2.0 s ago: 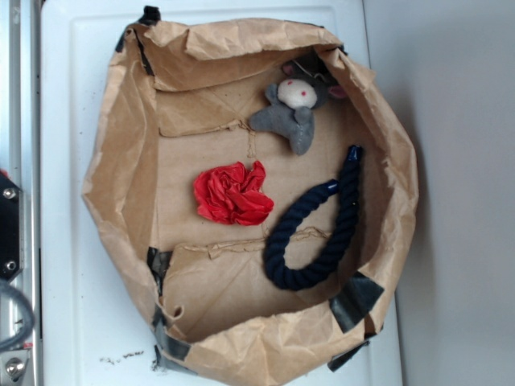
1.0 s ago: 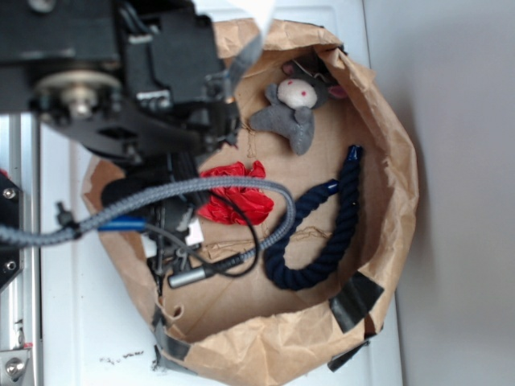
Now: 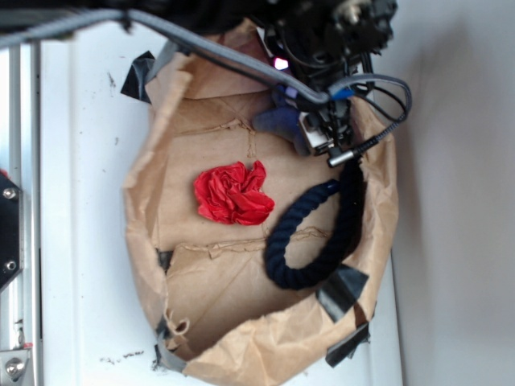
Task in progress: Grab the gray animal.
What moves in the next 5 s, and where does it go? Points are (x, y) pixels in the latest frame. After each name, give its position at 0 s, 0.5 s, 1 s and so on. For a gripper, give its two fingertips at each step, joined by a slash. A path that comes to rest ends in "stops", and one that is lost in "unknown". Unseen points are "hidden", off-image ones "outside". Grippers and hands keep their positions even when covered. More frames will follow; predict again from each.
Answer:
black robot gripper: (278, 66)/(313, 133) (284, 81)/(318, 135) (291, 98)/(312, 129) (290, 101)/(310, 134) (281, 95)/(311, 150) (284, 99)/(311, 144) (288, 109)/(303, 133) (284, 115)/(295, 133) (293, 105)/(306, 123) (306, 87)/(325, 122) (271, 95)/(306, 156)

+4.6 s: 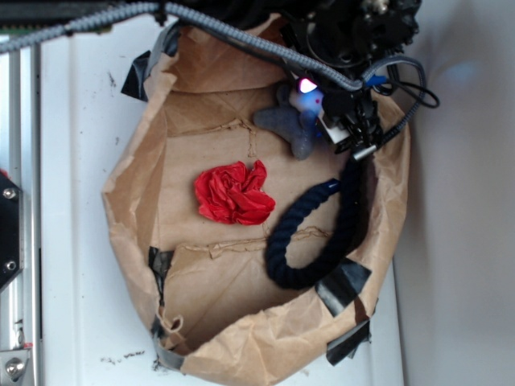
gray plush animal: (301, 108) (300, 108) (299, 108) (303, 109) (315, 112) (318, 114) (309, 114) (307, 117) (314, 120) (324, 124) (310, 135)
black robot gripper: (305, 84)/(327, 126) (263, 97)/(301, 163) (244, 87)/(286, 164) (287, 108)/(323, 179) (323, 122)/(353, 168) (332, 128)/(352, 163) (308, 127)/(332, 159) (283, 107)/(321, 157) (290, 107)/(327, 152) (305, 112)/(336, 146) (294, 124)/(318, 154)

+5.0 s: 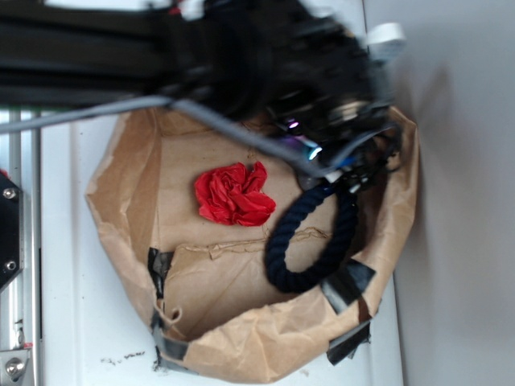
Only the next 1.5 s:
gray plush animal: (310, 135) (306, 134) (315, 100) (295, 95)
black robot gripper: (294, 124)/(318, 154) (293, 120)/(315, 152) (306, 81)/(325, 112) (280, 76)/(295, 112)

